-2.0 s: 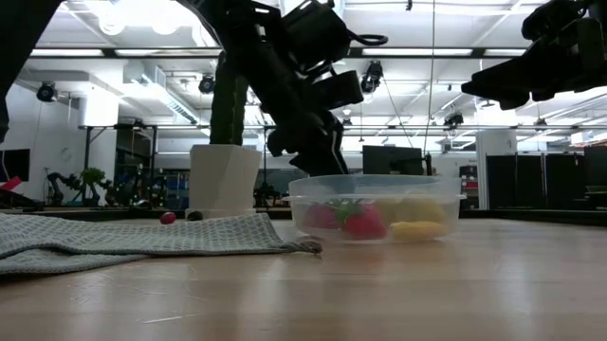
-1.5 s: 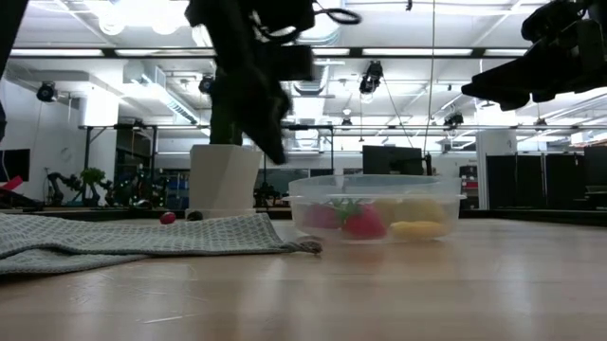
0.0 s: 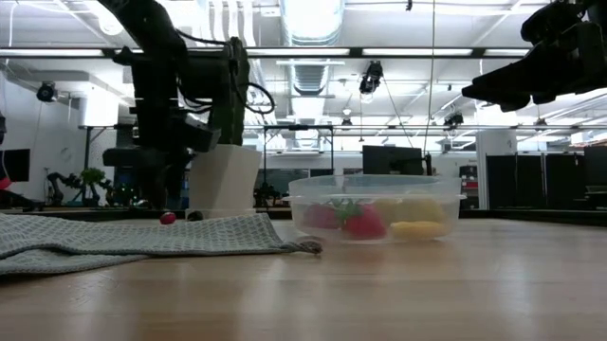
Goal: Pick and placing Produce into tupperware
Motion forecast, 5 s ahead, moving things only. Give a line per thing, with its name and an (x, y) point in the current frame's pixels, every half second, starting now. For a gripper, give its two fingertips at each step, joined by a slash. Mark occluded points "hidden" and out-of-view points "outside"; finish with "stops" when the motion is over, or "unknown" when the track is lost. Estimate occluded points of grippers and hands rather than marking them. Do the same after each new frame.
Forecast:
small red cherry: (168, 218) (167, 218) (165, 218) (164, 218) (162, 218) (160, 218) (174, 210) (188, 201) (238, 170) (294, 169) (333, 163)
robot's left gripper: (174, 195)/(159, 205) (172, 213)/(156, 221) (171, 218)/(154, 226) (170, 219)/(155, 227) (165, 222)/(157, 226) (161, 225)/(159, 225) (163, 223)/(161, 224) (181, 210)/(180, 210) (238, 171)/(237, 172) (294, 170)/(293, 171) (333, 164)/(332, 165)

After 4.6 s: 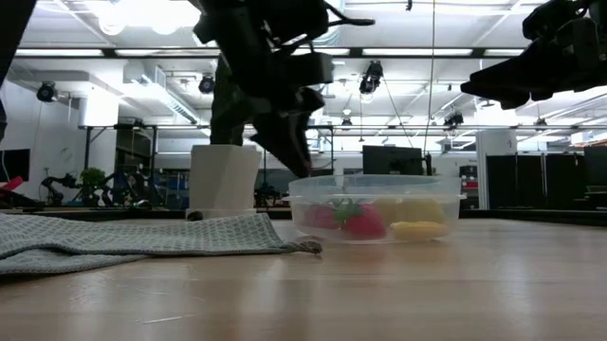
small red cherry: (305, 169) (336, 169) (345, 190) (347, 193) (349, 192) (352, 190) (355, 185) (358, 166) hidden hidden hidden
robot's left gripper: (305, 172)/(304, 172) (336, 171)/(335, 172) (346, 192)/(344, 193) (346, 189)/(343, 193) (349, 190)/(343, 195) (355, 186)/(344, 196) (354, 181)/(343, 194) (355, 173)/(344, 185) (350, 166)/(340, 180) (271, 166)/(263, 176) (218, 159)/(220, 168)

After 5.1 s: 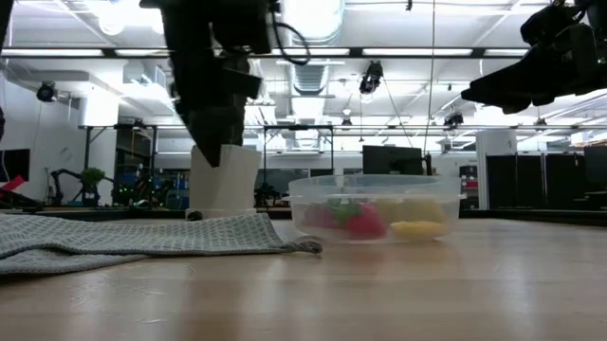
small dark berry: (194, 217) (194, 217) (194, 217) (194, 217) (194, 217) (196, 217) (197, 217) (197, 217) (200, 216) (205, 215) (228, 190)
robot's left gripper: (211, 155)/(216, 163) (176, 173)/(190, 177) (184, 201)/(199, 206) (191, 205)/(206, 209) (193, 211)/(208, 214) (191, 212)/(206, 215) (189, 221)/(204, 225) (190, 222)/(204, 226) (193, 224)/(203, 226) (195, 219)/(203, 221) (218, 201)/(224, 202)

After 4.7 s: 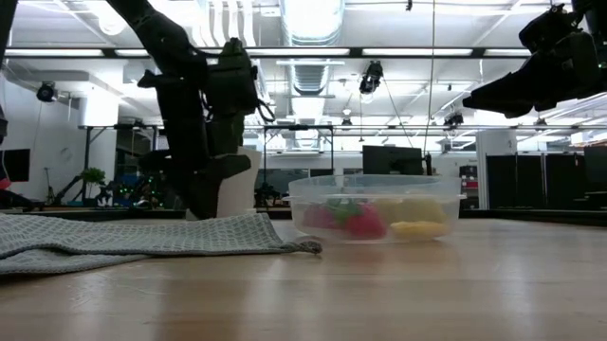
small dark berry: (207, 214) (242, 173) (301, 113) (344, 123) (362, 167) (363, 193) (363, 200) hidden hidden hidden hidden
robot's left gripper: (202, 214)/(209, 215) (236, 178)/(242, 178) (299, 115)/(304, 111) (340, 127)/(345, 122) (359, 175)/(365, 171) (358, 187)/(364, 183) (360, 184)/(373, 176) (358, 13)/outside outside outside (215, 27)/(215, 27)

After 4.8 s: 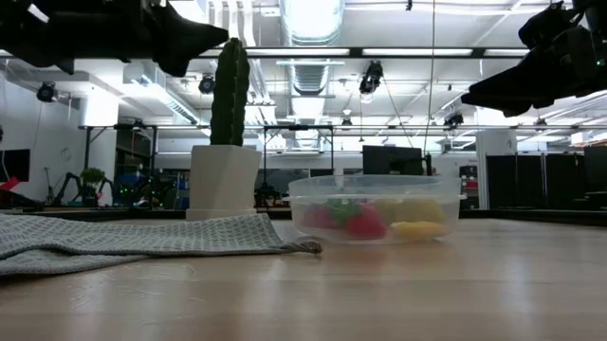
robot's left gripper: (227, 31)/(227, 31) (177, 27)/(177, 27) (135, 34)/(135, 34) (131, 55)/(131, 55) (141, 82)/(141, 82) (142, 88)/(142, 88) (142, 89)/(142, 89) (143, 91)/(143, 91) stops
robot's right gripper: (469, 93)/(462, 100) (469, 92)/(462, 99) (467, 90)/(461, 98) (467, 90)/(461, 97) (467, 90)/(461, 97) (467, 90)/(461, 97) (479, 64)/(471, 71) (495, 57)/(495, 57) (494, 73)/(494, 73) stops

